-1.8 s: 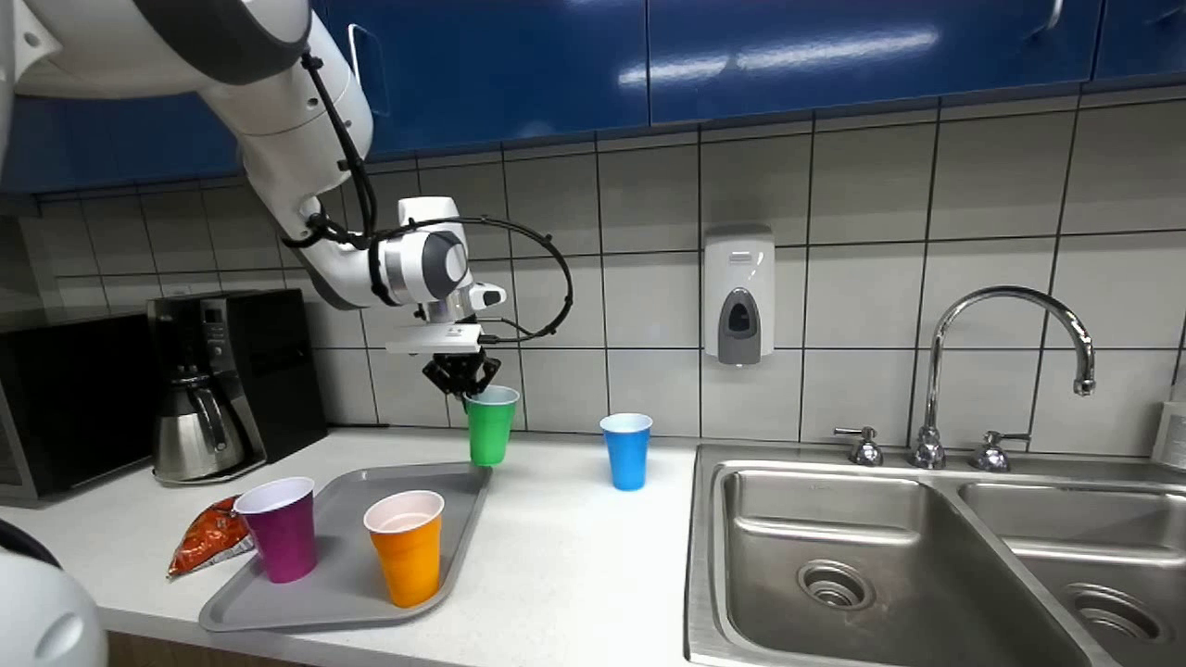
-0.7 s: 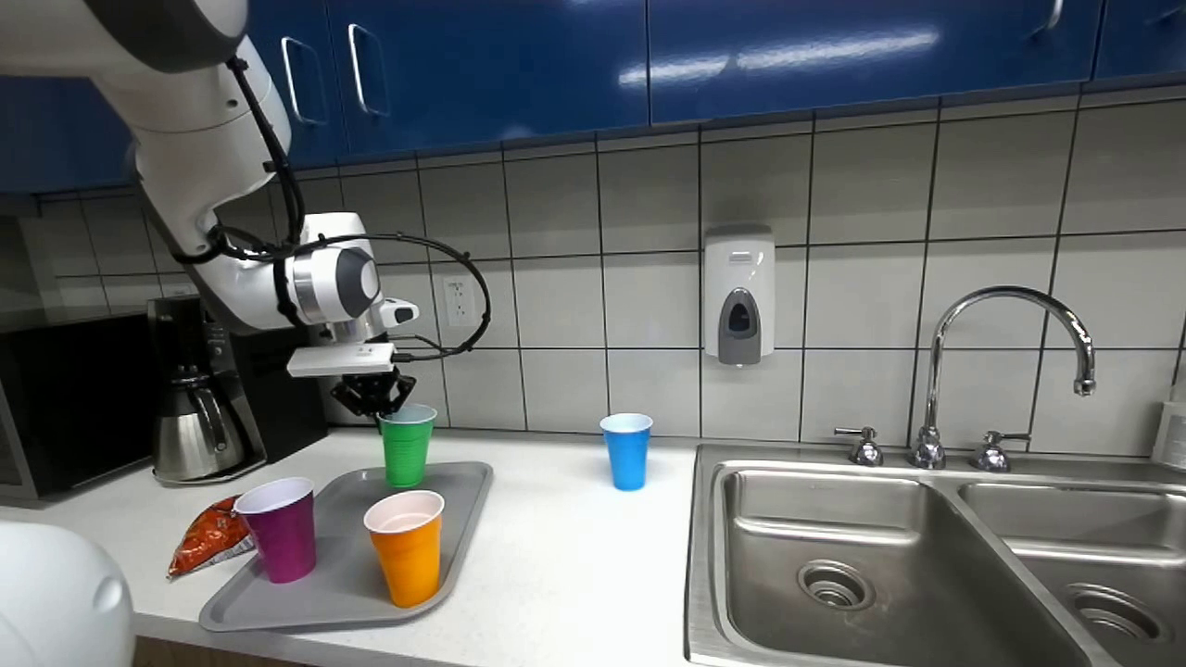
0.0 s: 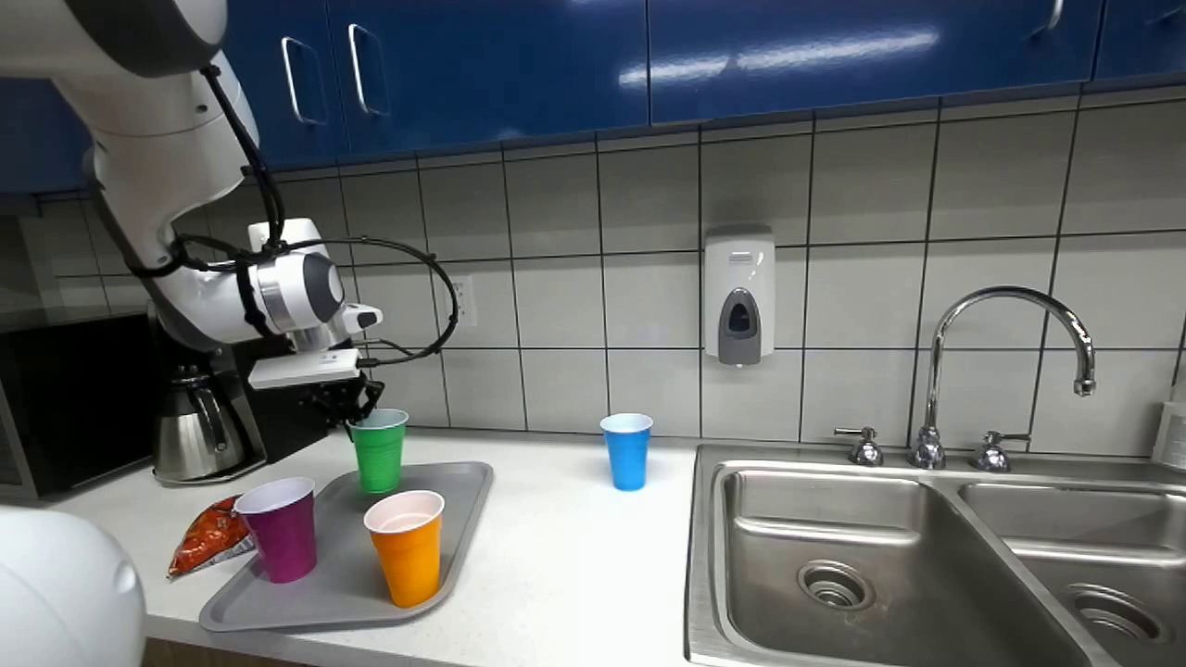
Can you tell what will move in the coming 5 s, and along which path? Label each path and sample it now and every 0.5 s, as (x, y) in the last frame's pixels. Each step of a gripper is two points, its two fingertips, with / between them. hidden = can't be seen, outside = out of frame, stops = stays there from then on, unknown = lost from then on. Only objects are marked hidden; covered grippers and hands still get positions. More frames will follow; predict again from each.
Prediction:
green plastic cup: (378, 450) (367, 466) (361, 472) stops
gripper: (359, 438)/(358, 438) (347, 453)/(345, 454) (343, 462)/(341, 462) (349, 464)/(337, 466) (364, 457)/(322, 467) (369, 439)/(316, 451) (383, 414)/(331, 423) (422, 403)/(373, 410) (468, 400)/(422, 402) (513, 397)/(468, 398) (549, 399)/(505, 399)

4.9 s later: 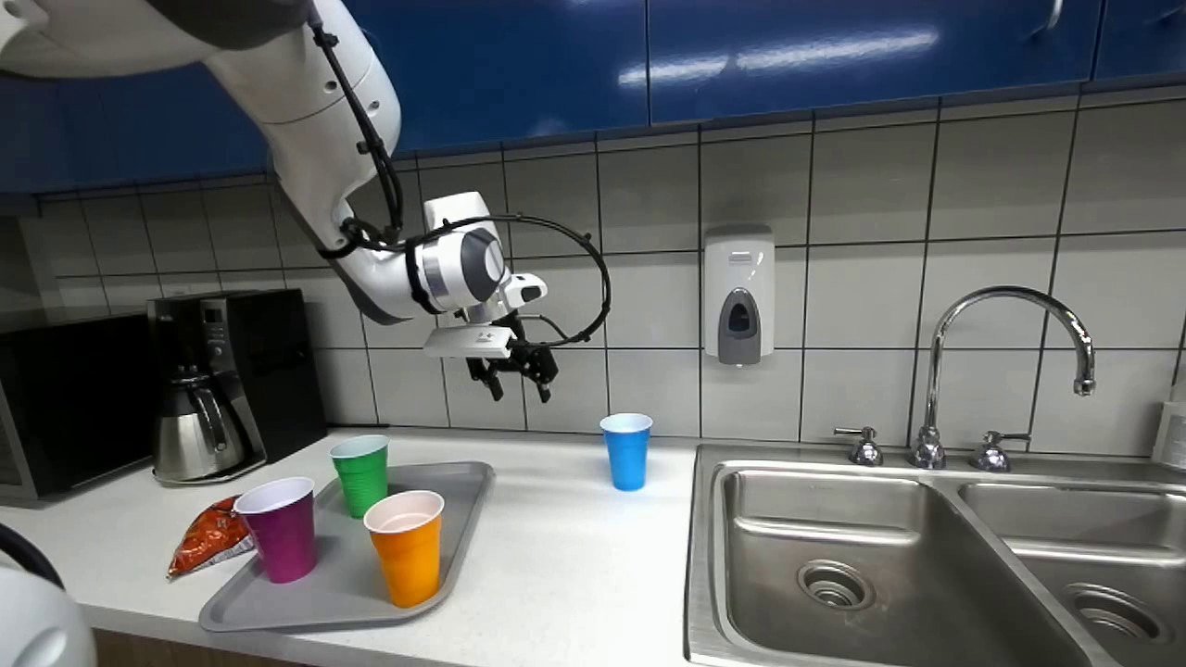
blue plastic cup: (626, 450) (626, 450) (626, 450) (626, 450) (626, 450) (626, 450) (626, 450) (626, 442) (622, 434) (599, 430) (566, 434)
gripper: (545, 399)/(500, 399) (576, 401)/(531, 400) (601, 408)/(557, 406) (616, 415)/(572, 414) (626, 425)/(583, 424) (628, 438)/(589, 437) (617, 442)/(603, 442) (612, 434)/(610, 434) (610, 423)/(609, 423) (588, 421)/(587, 421) (540, 422)/(539, 422)

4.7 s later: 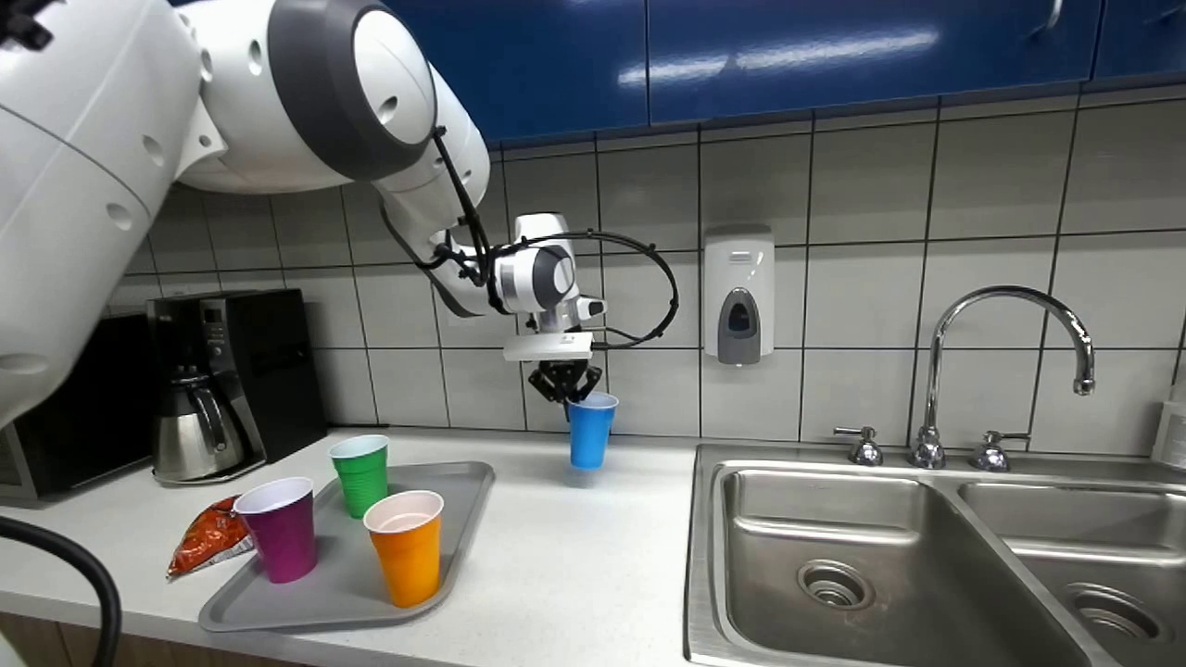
blue plastic cup: (589, 430) (555, 435) (520, 441) (493, 445) (482, 446) (472, 448) (460, 450) (450, 456) (447, 461) stops
gripper: (574, 420)/(573, 420) (526, 424)/(525, 424) (494, 426)/(493, 426) (474, 435)/(472, 435) (460, 431)/(459, 431) (453, 438)/(452, 439) (441, 444)/(440, 444) (432, 450)/(431, 450) (426, 457)/(424, 457) stops

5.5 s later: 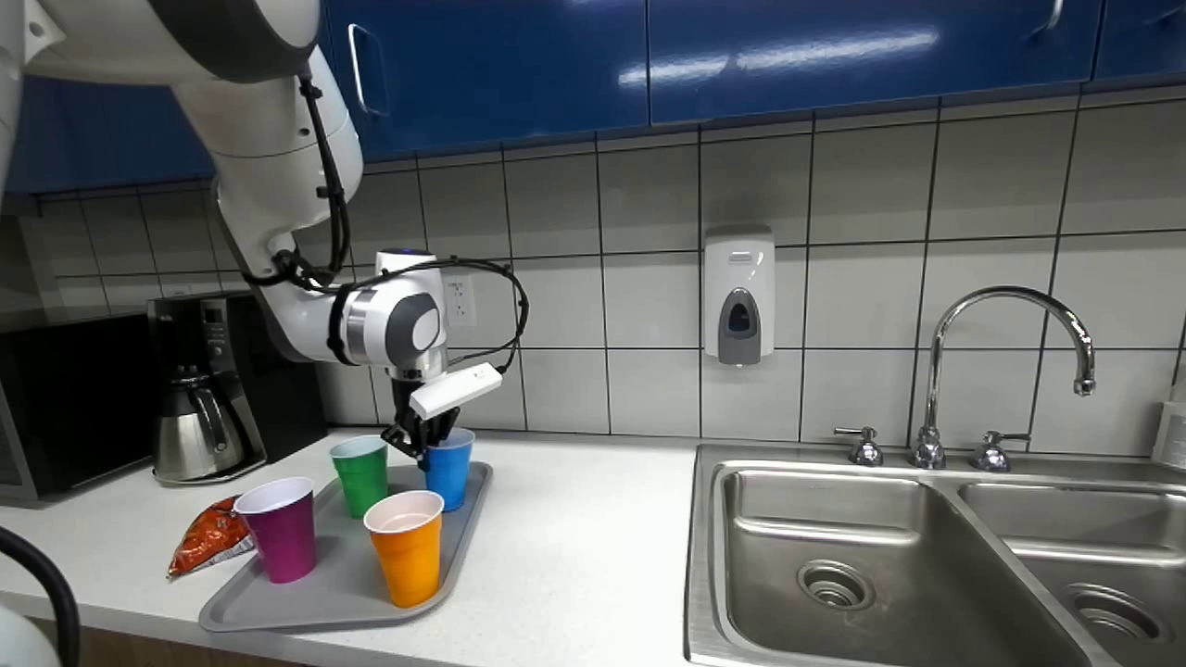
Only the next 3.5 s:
gripper: (429, 466)/(425, 468) (441, 456)/(413, 474) (447, 435)/(404, 461) (454, 426)/(406, 448) (472, 418)/(418, 433) (501, 421)/(445, 434) (528, 419)/(469, 428) (528, 420)/(468, 429)

